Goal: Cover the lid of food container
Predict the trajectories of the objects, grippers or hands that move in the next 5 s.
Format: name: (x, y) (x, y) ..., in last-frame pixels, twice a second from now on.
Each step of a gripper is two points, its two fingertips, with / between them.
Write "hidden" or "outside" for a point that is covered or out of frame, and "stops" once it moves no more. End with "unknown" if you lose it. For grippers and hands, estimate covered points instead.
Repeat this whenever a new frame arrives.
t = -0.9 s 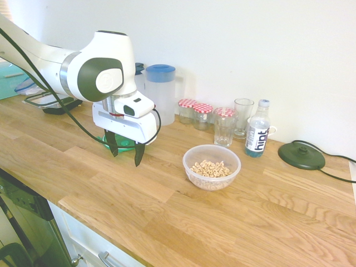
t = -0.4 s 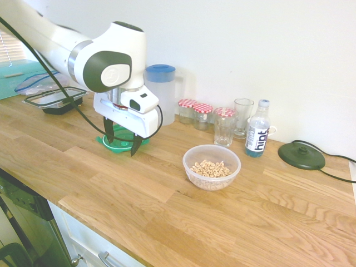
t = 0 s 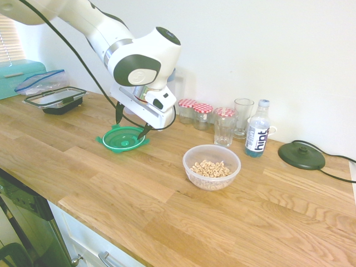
green plastic lid: (123, 139) (123, 139) (123, 139) (123, 139) (123, 139) (120, 140) (116, 141) (108, 132) (126, 115) (204, 101) (226, 106)
gripper: (140, 137)/(121, 123) (157, 135)/(140, 121) (155, 148)/(139, 133) (139, 148)/(126, 131) (134, 151)/(122, 133) (130, 151)/(123, 141) (123, 152)/(120, 149) (116, 146)/(116, 145) (135, 113)/(134, 113) (214, 90)/(212, 91) (233, 84)/(232, 85)

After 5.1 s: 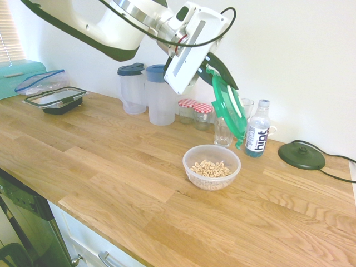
green plastic lid: (229, 107) (235, 121) (231, 135) (221, 142) (214, 143) (215, 146) (217, 149) (216, 151) (212, 153) (209, 158) (209, 159)
gripper: (234, 85)/(233, 87) (242, 98)/(242, 99) (229, 119)/(229, 121) (218, 125)/(218, 127) (209, 127)/(209, 128) (208, 131)/(208, 133) (212, 133)/(212, 134) (212, 134)/(212, 135) (208, 136)/(207, 138) (199, 143)/(197, 153) (199, 139)/(190, 155)

